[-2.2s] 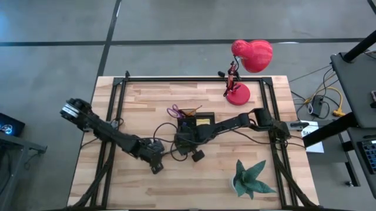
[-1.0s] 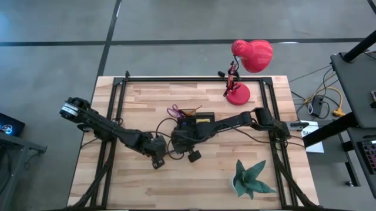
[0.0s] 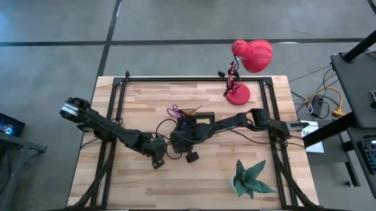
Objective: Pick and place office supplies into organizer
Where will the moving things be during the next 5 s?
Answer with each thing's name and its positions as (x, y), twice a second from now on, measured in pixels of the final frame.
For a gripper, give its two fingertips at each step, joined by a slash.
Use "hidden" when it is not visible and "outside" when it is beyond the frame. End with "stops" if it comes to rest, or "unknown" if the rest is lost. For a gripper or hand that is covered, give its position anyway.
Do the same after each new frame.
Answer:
robot's left gripper: (160, 152)/(162, 157) (160, 151)/(163, 156) (160, 151)/(163, 156) (158, 152)/(160, 157) (147, 150)/(148, 156) (140, 154)/(140, 161) (139, 154)/(138, 160) (140, 154)/(139, 160) (140, 154)/(140, 160) (146, 154)/(146, 161) (152, 155)/(152, 162)
robot's right gripper: (181, 148)/(181, 148) (176, 137)/(176, 137) (176, 139)/(175, 139) (174, 141)/(174, 141) (175, 148)/(171, 142) (173, 144)/(170, 138) (174, 146)/(172, 140) (177, 145)/(177, 144) (173, 156)/(173, 154) (179, 152)/(179, 148) (183, 148)/(183, 148)

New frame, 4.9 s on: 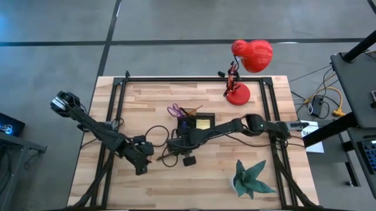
black pen: (164, 156) (164, 156) (164, 156) (164, 156) (164, 156) (164, 156) (164, 156) (165, 158) (164, 148) (165, 134) (179, 130)
robot's left gripper: (151, 156)/(152, 162) (154, 153)/(155, 160) (155, 153)/(156, 159) (156, 153)/(156, 159) (157, 155)/(158, 162) (158, 157)/(159, 163) (159, 158)/(159, 163) (159, 158)/(159, 160) (154, 150)/(154, 151) (152, 134)/(152, 135) (159, 106)/(159, 106)
robot's right gripper: (182, 149)/(182, 149) (182, 149)/(182, 149) (182, 150)/(182, 150) (180, 150)/(180, 150) (180, 149)/(180, 149) (180, 148)/(180, 148) (180, 147)/(180, 147) (181, 147)/(181, 147) (177, 133)/(177, 133) (189, 107)/(189, 107) (202, 104)/(202, 104)

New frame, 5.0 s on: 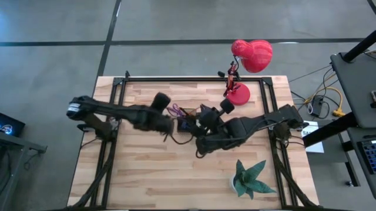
black pen: (179, 130) (187, 131) stops
robot's left gripper: (159, 106)/(159, 106) (168, 102)/(168, 102) (176, 108)/(175, 109) (177, 106)/(173, 111) (174, 123)/(172, 132) (148, 119)/(145, 126) (150, 132)/(144, 139) (137, 115)/(135, 122) (142, 108)/(142, 113) (146, 113)/(147, 118) (149, 116)/(150, 121)
robot's right gripper: (202, 104)/(202, 104) (207, 106)/(207, 106) (207, 108)/(207, 108) (207, 109)/(207, 109) (197, 135)/(197, 135) (199, 132)/(199, 132) (196, 141)/(196, 141) (235, 123)/(235, 123) (244, 127)/(244, 127) (239, 126)/(239, 126) (238, 124)/(238, 124)

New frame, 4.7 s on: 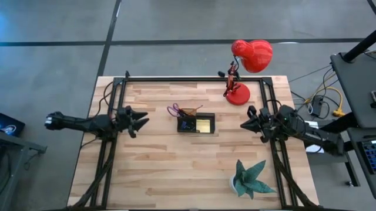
robot's right gripper: (240, 126)/(240, 126) (236, 125)/(236, 125) (239, 128)/(239, 128) (252, 152)/(252, 152) (255, 157)/(255, 157) (258, 160)/(258, 160) (261, 163)/(261, 163) (246, 129)/(246, 129) (240, 133)/(240, 133) stops

